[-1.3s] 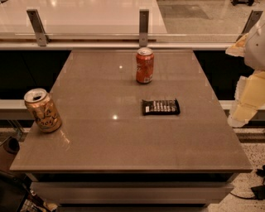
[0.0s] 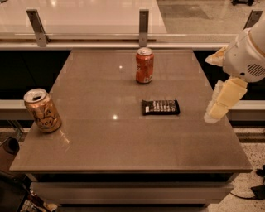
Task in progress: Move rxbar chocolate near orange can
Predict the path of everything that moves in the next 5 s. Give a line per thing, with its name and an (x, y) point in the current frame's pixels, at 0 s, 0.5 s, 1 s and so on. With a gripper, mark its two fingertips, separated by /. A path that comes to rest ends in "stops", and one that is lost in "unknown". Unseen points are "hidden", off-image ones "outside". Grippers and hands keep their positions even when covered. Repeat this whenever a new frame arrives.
white robot gripper with yellow fingers: (208, 120)/(206, 60) (196, 119)/(197, 66) (183, 119)/(187, 71) (174, 120)/(179, 73) (167, 121)/(173, 77) (162, 123)/(168, 81) (158, 123)/(161, 88) (154, 122)/(156, 95) (153, 119)/(154, 99) (152, 117)/(154, 102) (152, 111)/(153, 97)

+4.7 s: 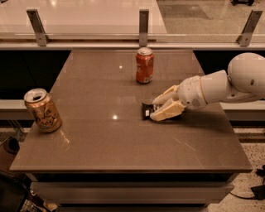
black chocolate rxbar: (161, 112) (160, 105) (157, 100) (142, 99) (122, 101) (104, 105) (92, 108) (89, 115) (86, 120) (82, 123) (81, 124)
white robot gripper with yellow fingers: (152, 117)/(154, 102) (150, 110)/(152, 95) (146, 105)/(148, 89) (130, 104)/(134, 87) (109, 107)/(114, 89) (91, 110)/(96, 92) (79, 115)/(85, 97) (76, 121)/(82, 105) (72, 126)/(78, 110) (69, 129)/(75, 113) (67, 131)/(74, 115)

